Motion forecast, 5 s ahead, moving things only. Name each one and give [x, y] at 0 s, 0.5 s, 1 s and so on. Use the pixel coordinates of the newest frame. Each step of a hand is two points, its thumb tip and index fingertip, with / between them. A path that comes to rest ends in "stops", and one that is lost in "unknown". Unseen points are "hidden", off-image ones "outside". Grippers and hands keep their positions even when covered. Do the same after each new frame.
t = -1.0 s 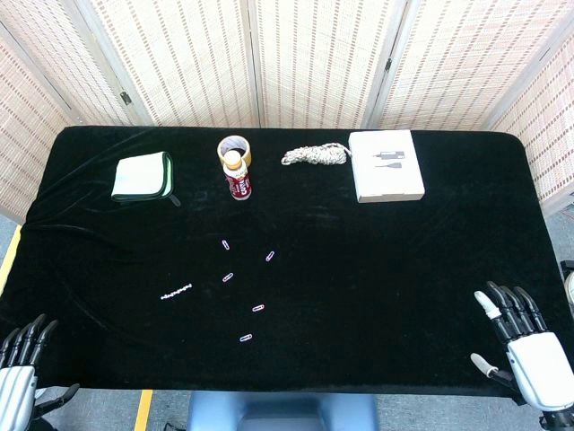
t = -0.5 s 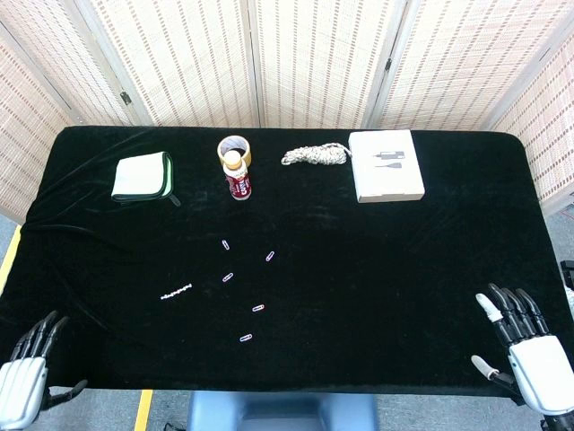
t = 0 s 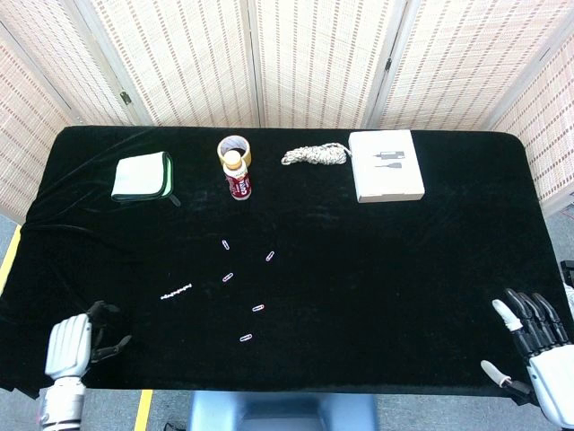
silver beaded magnetic rod: [176, 292] [176, 292] [176, 292] [176, 292] [176, 294] [173, 294] [180, 288] [201, 279] [221, 280] [223, 281] [223, 287]
left hand: [129, 338]/[117, 310] [163, 304]/[156, 294] [178, 303]/[173, 291] [180, 304]/[175, 292] [175, 302]/[172, 293] [170, 300]/[167, 293] [177, 292]/[175, 286] [199, 283]/[196, 276] [218, 284]/[216, 277] [219, 284]/[217, 277] [220, 290]/[218, 283]
right hand: [483, 363]/[494, 302] [487, 357]/[500, 295] [491, 359]/[506, 297] [491, 359]/[508, 297] [490, 358]/[506, 296] [490, 358]/[505, 296] [489, 357]/[505, 296] [493, 355]/[512, 294] [499, 355]/[522, 294] [502, 357]/[528, 296] [501, 360]/[527, 298]

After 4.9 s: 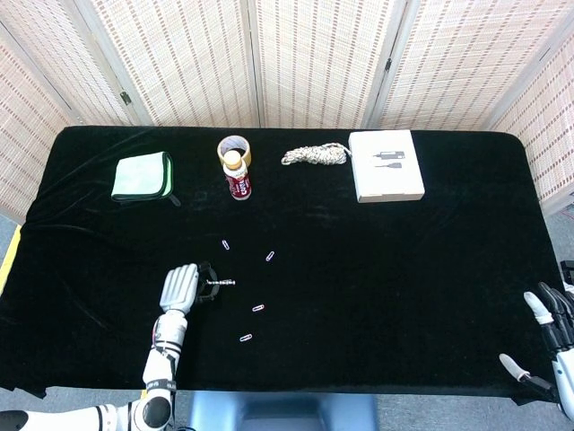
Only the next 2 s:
silver beaded magnetic rod: [221, 283] [234, 303] [226, 296] [209, 291] [191, 287]
paper clip: [227, 282] [240, 302] [233, 296] [216, 289] [197, 286]
paper clip: [258, 308] [258, 308] [246, 299] [226, 291] [208, 286]
left hand: [217, 286]/[215, 279] [231, 306]/[229, 298] [223, 300]/[220, 292] [206, 294]/[203, 286] [187, 291]/[185, 283]
right hand: [500, 356]/[526, 294] [505, 377]/[532, 316] [511, 386]/[541, 327] [511, 388]/[541, 329] [506, 382]/[533, 321]

